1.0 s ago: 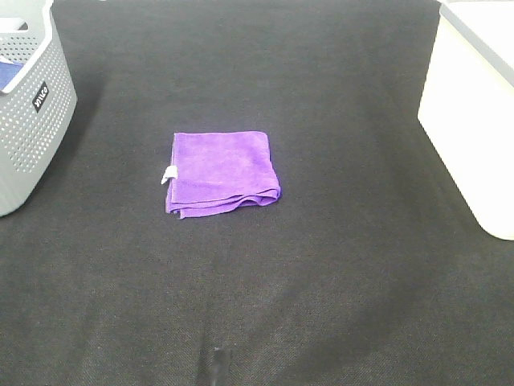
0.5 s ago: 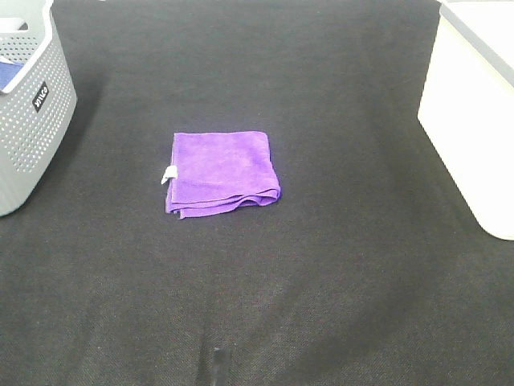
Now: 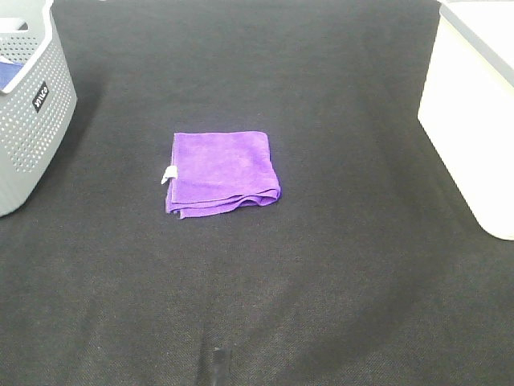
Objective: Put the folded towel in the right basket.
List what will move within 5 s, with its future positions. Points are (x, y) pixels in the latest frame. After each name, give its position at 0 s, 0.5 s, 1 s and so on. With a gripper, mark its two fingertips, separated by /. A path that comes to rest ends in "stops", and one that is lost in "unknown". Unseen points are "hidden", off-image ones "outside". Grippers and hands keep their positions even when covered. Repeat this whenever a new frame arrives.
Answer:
black robot gripper: outside outside outside outside outside outside outside outside (261, 132)/(312, 153) (241, 141)/(288, 164) (221, 150)/(251, 162)

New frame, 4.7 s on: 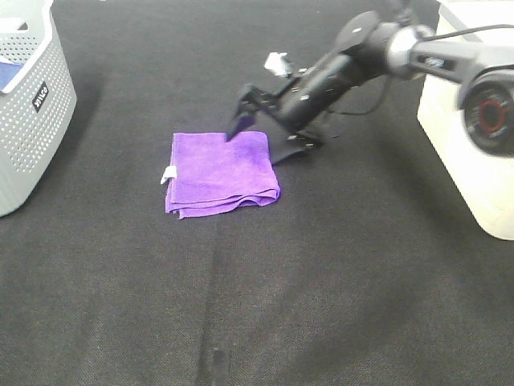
purple folded towel: (222, 173) (214, 175) (279, 46) (421, 11) (511, 2) hidden hidden hidden hidden hidden hidden
black robot gripper: (227, 139)/(274, 162) (216, 160)/(230, 161) outside outside outside outside outside outside outside outside outside

